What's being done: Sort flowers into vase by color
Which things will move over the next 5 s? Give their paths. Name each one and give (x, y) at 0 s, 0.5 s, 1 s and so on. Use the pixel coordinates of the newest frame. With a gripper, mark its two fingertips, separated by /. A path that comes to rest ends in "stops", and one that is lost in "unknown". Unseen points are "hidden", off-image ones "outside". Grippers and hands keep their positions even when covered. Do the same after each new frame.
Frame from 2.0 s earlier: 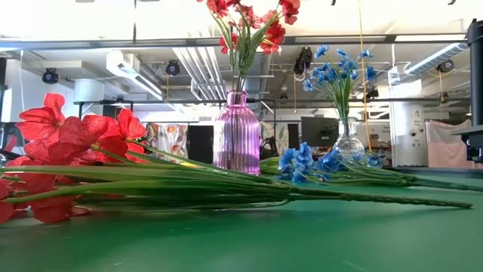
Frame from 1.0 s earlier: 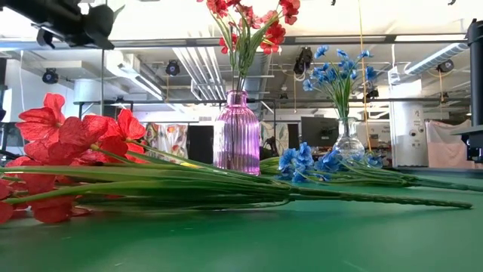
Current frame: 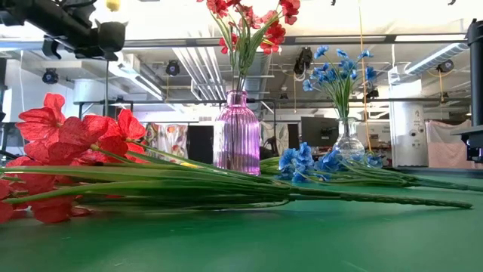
yellow tulip: (108, 59) (110, 63) (108, 73) (110, 99) (122, 103) stops
robot's left gripper: (115, 59)/(115, 59) (117, 62)/(117, 62) (114, 67)/(116, 67) (110, 71)/(117, 71) (106, 70)/(119, 68) (111, 62)/(123, 54) (131, 37)/(137, 22) (94, 67)/(99, 51) (34, 115)/(47, 111) (18, 163)/(35, 172) (19, 186)/(25, 191)

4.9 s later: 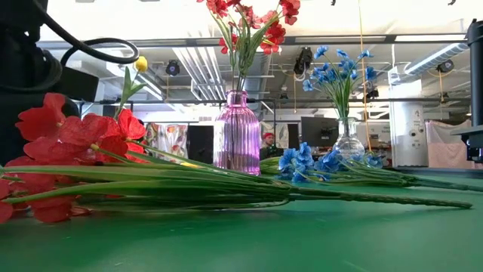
red flower bunch: hidden hidden hidden hidden hidden hidden (155, 3) (171, 7) (201, 10) (227, 11) (240, 12)
robot's left gripper: (19, 183)/(28, 192) (14, 161)/(14, 161) outside outside outside outside outside outside outside outside outside

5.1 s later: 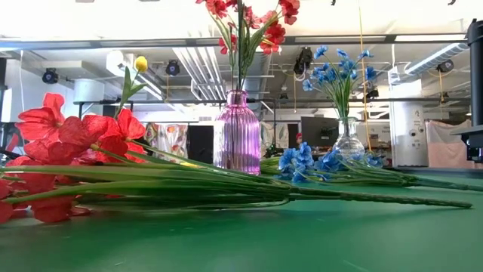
red flower bunch: (240, 13) (241, 15) (242, 17) (243, 18) (244, 19) (240, 25) (236, 31) (232, 36) stops
robot's right gripper: outside outside outside outside outside/(234, 4) outside/(243, 15) outside/(261, 10) outside/(313, 30) (354, 63)/(368, 84) (387, 138)/(407, 146) (386, 171)/(403, 172)

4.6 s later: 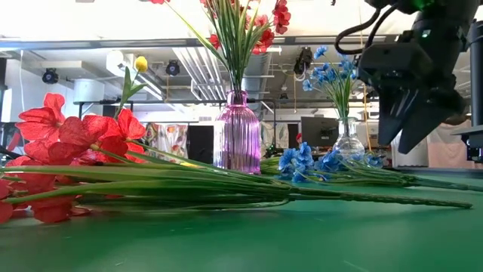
blue flower bunch: (364, 171) (362, 170) (359, 169) (345, 112) (338, 42) (335, 17) (329, 12) (323, 8) (327, 16) (338, 33) (343, 48)
robot's right gripper: (384, 140)/(404, 149) (386, 178)/(401, 177) (391, 182)/(394, 182) (370, 128)/(371, 128) (344, 44)/(345, 45) (347, 20)/(348, 20) outside outside (332, 25)/(333, 25) (344, 49)/(345, 49) (341, 57)/(342, 58)

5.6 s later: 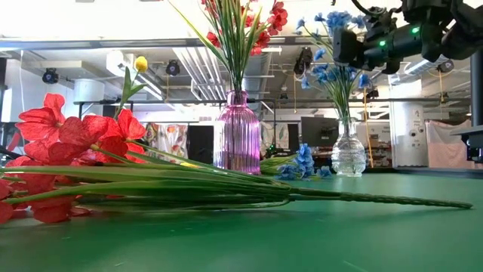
blue flower bunch: (340, 63) (340, 75) (341, 80) (338, 80) (337, 80) (340, 80) (340, 81) stops
clear glass vase: (349, 150) (349, 150) (346, 150) (329, 150) stops
blue flower bunch: (338, 91) (338, 91) (337, 90) (330, 88) stops
robot's right gripper: (338, 63)/(339, 63) (335, 68)/(342, 69) (341, 72)/(354, 77) (343, 74)/(359, 81) (346, 68)/(362, 75) (350, 63)/(366, 71) (348, 48)/(364, 59) (347, 20)/(361, 35) outside/(339, 1) outside outside/(375, 36)

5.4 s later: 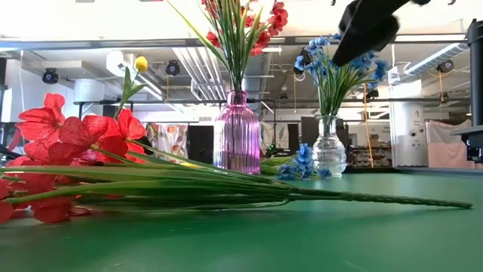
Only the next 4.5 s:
red flower bunch: (147, 172) (147, 172) (147, 172) (147, 172) (147, 172) (146, 172) (146, 172) (141, 175) (205, 94) (291, 8)
robot's left gripper: outside outside outside (88, 19)/(66, 2) (99, 30)/(82, 19) (98, 33)/(79, 22) outside outside outside outside
robot's right gripper: (348, 21)/(334, 57) (329, 94)/(318, 110) (345, 124)/(338, 116) (342, 96)/(339, 95) (323, 81)/(322, 84) (280, 101)/(272, 118) (256, 181)/(253, 183) (256, 188)/(255, 188) (265, 73)/(264, 74) outside

